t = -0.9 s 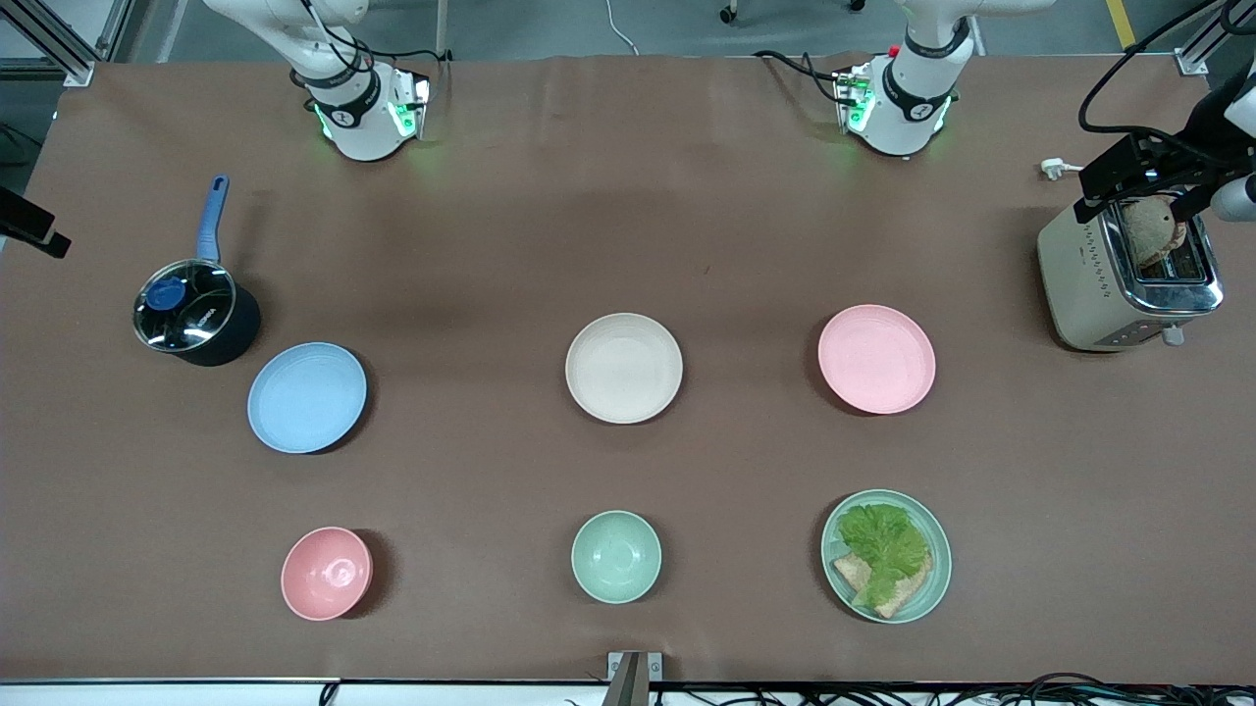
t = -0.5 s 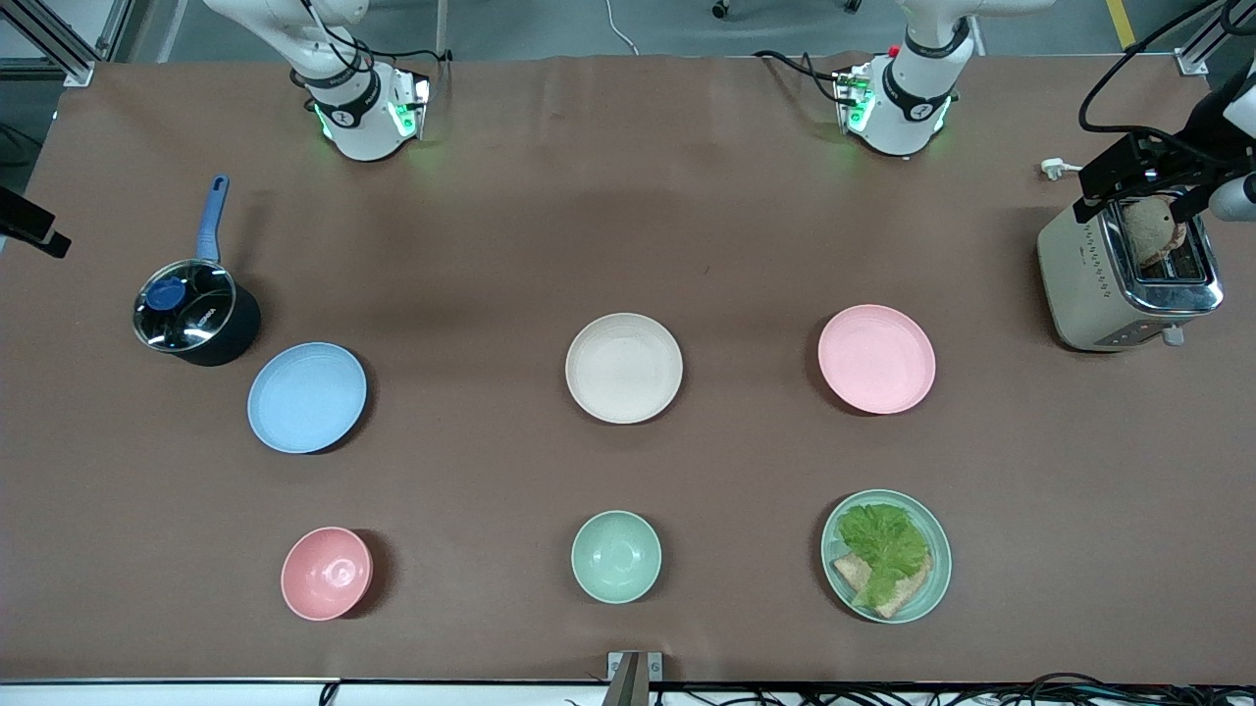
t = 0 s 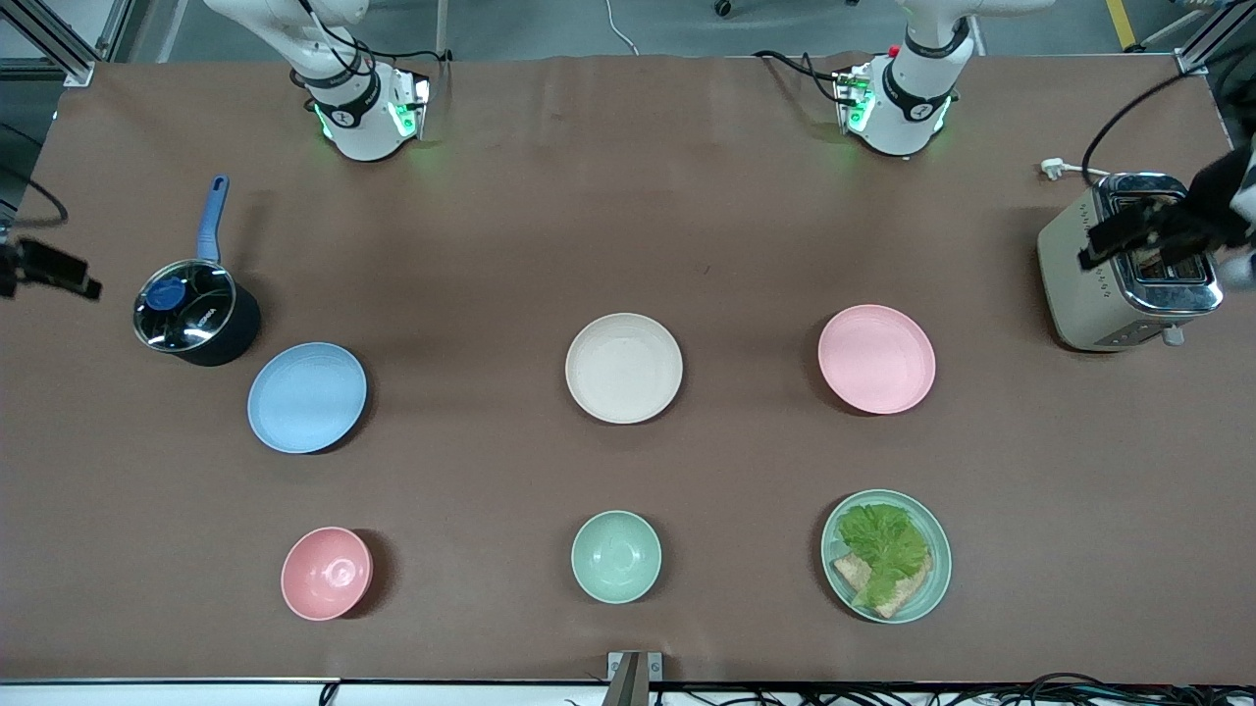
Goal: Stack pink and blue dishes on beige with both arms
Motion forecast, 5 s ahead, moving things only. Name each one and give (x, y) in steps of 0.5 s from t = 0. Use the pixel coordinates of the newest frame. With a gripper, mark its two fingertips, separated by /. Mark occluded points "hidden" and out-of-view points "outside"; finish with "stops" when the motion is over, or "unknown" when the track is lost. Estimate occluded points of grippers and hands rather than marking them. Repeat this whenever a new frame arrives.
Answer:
pink plate: (877, 359) (877, 359) (877, 359) (877, 359) (873, 364) (791, 350) (676, 345) (635, 354) (627, 366) stops
blue plate: (306, 396) (306, 396) (306, 396) (306, 396) (310, 398) (244, 394) (272, 412) (377, 408) (503, 366) (584, 357) (615, 362)
robot's left gripper: (1085, 262)/(1159, 259) (981, 335)/(1038, 347) (936, 367)/(980, 372) (917, 370)/(944, 374) (927, 372)/(930, 372) (851, 357)/(853, 358) (724, 343)/(727, 343) (686, 345)/(689, 344) (674, 371)/(702, 369) (830, 382)/(893, 382) (986, 336)/(1063, 340)
robot's right gripper: (15, 287)/(94, 290) (114, 395)/(169, 386) (218, 410)/(258, 397) (245, 408)/(270, 399) (263, 406)/(267, 406) (190, 401)/(192, 400) (208, 411)/(211, 411) (317, 403)/(319, 404) (453, 355)/(456, 355) (530, 344)/(533, 345) (564, 355)/(567, 355)

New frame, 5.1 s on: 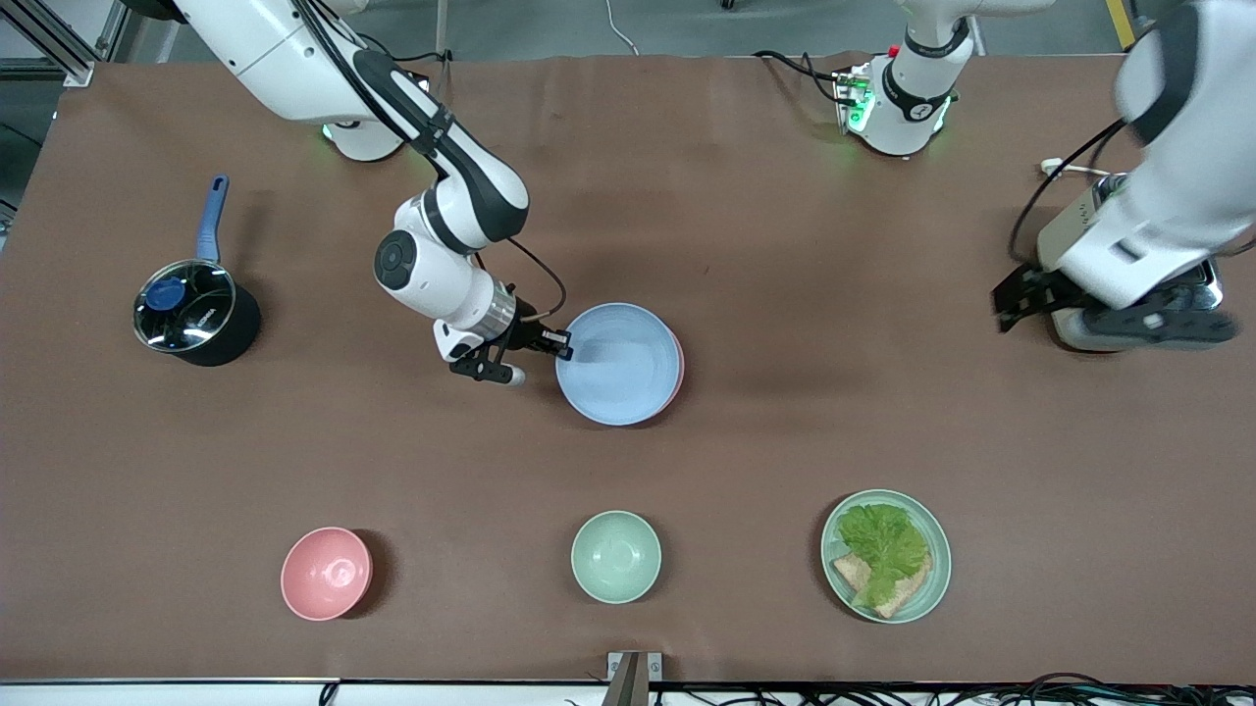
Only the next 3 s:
robot's left gripper: (1004, 327)/(1084, 332) (1095, 245)/(1187, 248) (1116, 234)/(1209, 236) (1149, 227)/(1243, 225) (1140, 226)/(1232, 223) (1126, 224)/(1215, 222) (1125, 225)/(1213, 222)
robot's right gripper: (565, 354)/(568, 355) (563, 353)/(573, 355) (467, 382)/(513, 386) (236, 370)/(295, 387) (23, 289)/(98, 309) outside/(33, 241) outside/(51, 253)

